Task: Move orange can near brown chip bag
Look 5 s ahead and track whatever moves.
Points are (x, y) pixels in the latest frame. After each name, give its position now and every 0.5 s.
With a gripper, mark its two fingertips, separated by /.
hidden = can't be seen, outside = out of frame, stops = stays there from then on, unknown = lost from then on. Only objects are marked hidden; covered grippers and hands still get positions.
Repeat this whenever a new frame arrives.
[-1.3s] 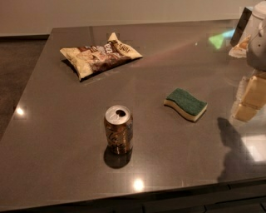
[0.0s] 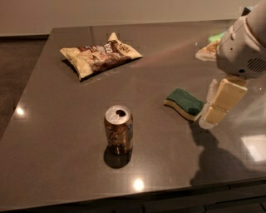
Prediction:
orange soda can: (119, 130) (119, 130) (119, 130) (119, 130) (119, 130) (119, 129) (119, 128) (120, 123) (122, 106) (123, 89) (121, 76)
robot gripper: (205, 125)/(197, 56) (177, 132)/(170, 62) (153, 141)/(145, 69) (138, 149)/(128, 77) (129, 156)/(118, 85) (123, 149)/(114, 93) (118, 142)/(111, 101) (115, 133)/(110, 103) (117, 113)/(114, 85) (117, 93)/(118, 67) (114, 77)/(116, 57)

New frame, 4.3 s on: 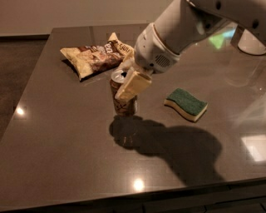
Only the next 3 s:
orange soda can: (124, 93) (122, 80) (120, 71) (117, 66) (116, 63) stops
robot gripper: (118, 98)/(118, 71) (115, 82)/(117, 61) (113, 72)/(116, 53) (110, 66)/(114, 49) (109, 63)/(113, 47) stops

